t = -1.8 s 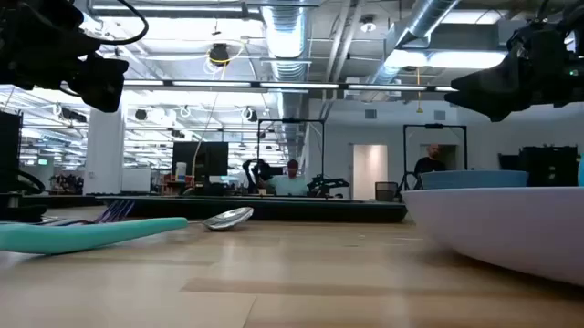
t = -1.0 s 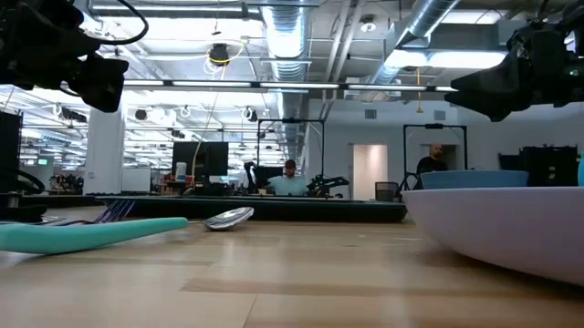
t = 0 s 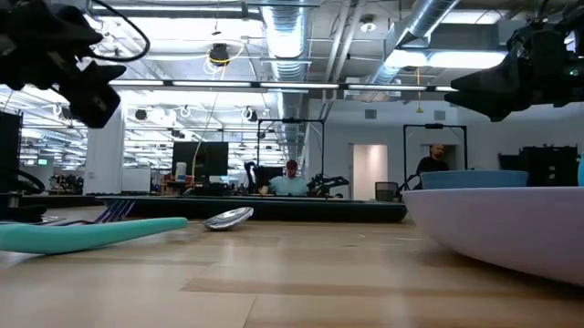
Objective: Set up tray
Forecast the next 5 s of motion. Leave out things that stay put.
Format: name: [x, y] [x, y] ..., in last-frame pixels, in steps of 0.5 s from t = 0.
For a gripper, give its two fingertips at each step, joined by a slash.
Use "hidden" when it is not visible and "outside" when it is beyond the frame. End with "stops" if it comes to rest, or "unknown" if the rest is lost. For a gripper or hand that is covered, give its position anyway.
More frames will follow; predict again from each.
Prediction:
blue mug: [582, 179] [582, 179] [582, 179] [582, 179] [582, 179] [582, 179] [582, 179] [582, 179] [506, 147] [390, 147] [346, 171]
robot's left gripper: [122, 65]/[102, 37] [144, 80]/[140, 53] [152, 97]/[154, 73] [152, 93]/[153, 70] [151, 89]/[150, 63] stops
robot's right gripper: [450, 88]/[445, 99] [450, 87]/[444, 98] [452, 65]/[451, 93] [461, 47]/[470, 74] [573, 38]/outside outside outside outside [564, 117]/[564, 117] [365, 126]/[366, 126] [341, 167]/[341, 167]

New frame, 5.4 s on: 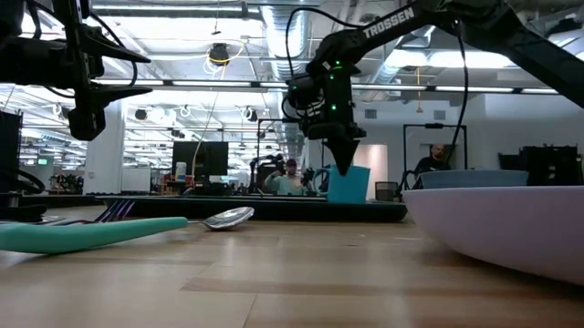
lavender plate: [520, 232] [520, 232] [520, 232] [520, 232] [520, 232] [520, 232] [494, 232] [414, 182] [311, 136] [305, 187] [318, 196]
robot's right gripper: [343, 173]/[343, 173] [332, 164]/[336, 163] [340, 75]/[346, 85] [499, 83]/[512, 96] outside outside outside [512, 147]/[513, 147] [378, 154]/[378, 154] [363, 186]/[363, 186] [375, 189]/[380, 190]

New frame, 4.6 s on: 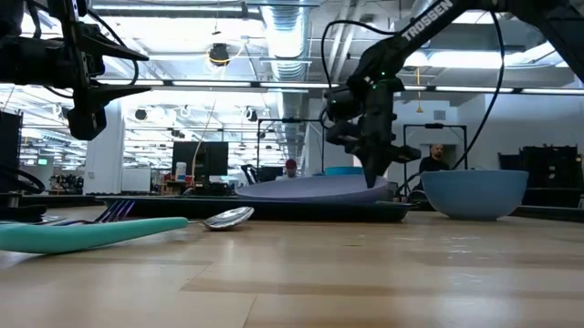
blue bowl: [474, 194] [474, 194] [474, 194] [474, 194] [474, 194] [474, 194] [471, 188] [382, 128] [356, 148] [330, 167] [321, 177]
robot's right gripper: [371, 188]/[371, 188] [374, 189]/[382, 190] [368, 140]/[383, 145] [431, 114]/[441, 117] [450, 152]/[461, 153] [452, 177]/[462, 177] [445, 174]/[446, 174] [382, 112]/[382, 112] [338, 149]/[338, 149] [332, 159]/[331, 159] [327, 153]/[327, 158]

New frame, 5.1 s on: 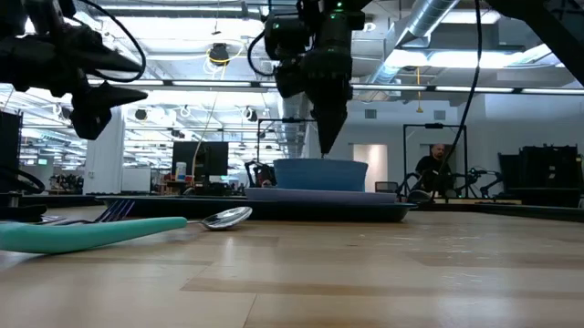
black serving spoon: [16, 215] [16, 215] [16, 215] [16, 215] [17, 213] [22, 200] [69, 190] [127, 193] [175, 195] [192, 197] [194, 198]
purple metal fork: [88, 218] [88, 218] [88, 218] [88, 218] [88, 218] [88, 218] [88, 218] [101, 216] stops
robot's left gripper: [146, 93]/[141, 69] [58, 107]/[45, 87] outside outside outside [17, 199]/[17, 199] [112, 171]/[112, 171] [192, 177]/[192, 177] [205, 193]/[205, 193] [215, 191]/[215, 191] [227, 165]/[230, 166]
robot's right gripper: [326, 145]/[327, 151] [321, 61]/[326, 82] [368, 20]/[374, 49] [385, 4]/[390, 33] [387, 5]/[391, 34] [387, 10]/[392, 38] [386, 11]/[391, 38] [385, 12]/[391, 38] [383, 16]/[390, 41] [380, 24]/[388, 47] [393, 27]/[397, 51]

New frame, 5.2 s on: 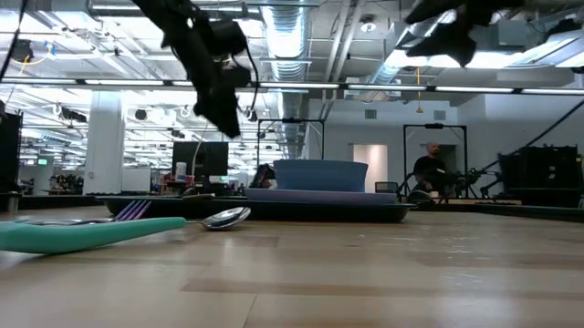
purple metal fork: [104, 216] [104, 216] [104, 216] [104, 216] [104, 216] [115, 215] [126, 169] [141, 176] [157, 184] [174, 197] [175, 200]
robot's left gripper: [235, 138]/[240, 136] [196, 44]/[207, 26] [100, 74]/[129, 59] [54, 171]/[91, 167] [32, 239]/[70, 240] [61, 243]/[64, 243] [105, 172]/[105, 172] [155, 142]/[155, 142] [174, 181]/[174, 181] [177, 202]/[179, 202] [181, 188]/[190, 186]
robot's right gripper: [406, 25]/[406, 54] [462, 53]/[455, 83] [458, 67]/[453, 93] [455, 73]/[451, 98] [454, 74]/[451, 98] [453, 69]/[449, 93] [453, 69]/[449, 93] [453, 69]/[448, 93] [450, 73]/[447, 96] stops

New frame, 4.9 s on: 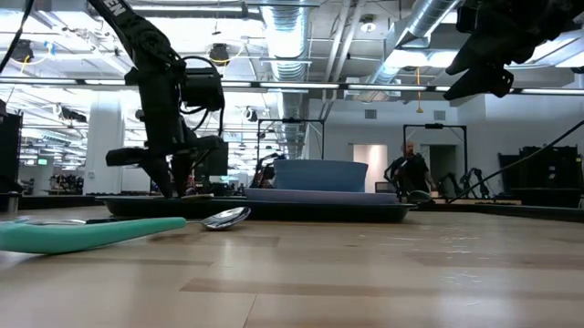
teal-handled spoon: [124, 231] [124, 231] [124, 231] [124, 231] [124, 231] [141, 212] [170, 181] [199, 149] [200, 167] [200, 185] [201, 200]
robot's left gripper: [174, 201]/[183, 200] [217, 79]/[226, 69] [153, 133]/[169, 123] [161, 190]/[183, 180] [139, 246]/[166, 239] [141, 248]/[145, 248] [186, 122]/[191, 119] [207, 150]/[210, 149] [197, 197]/[200, 196] [192, 199]/[204, 196] [196, 165]/[211, 159]

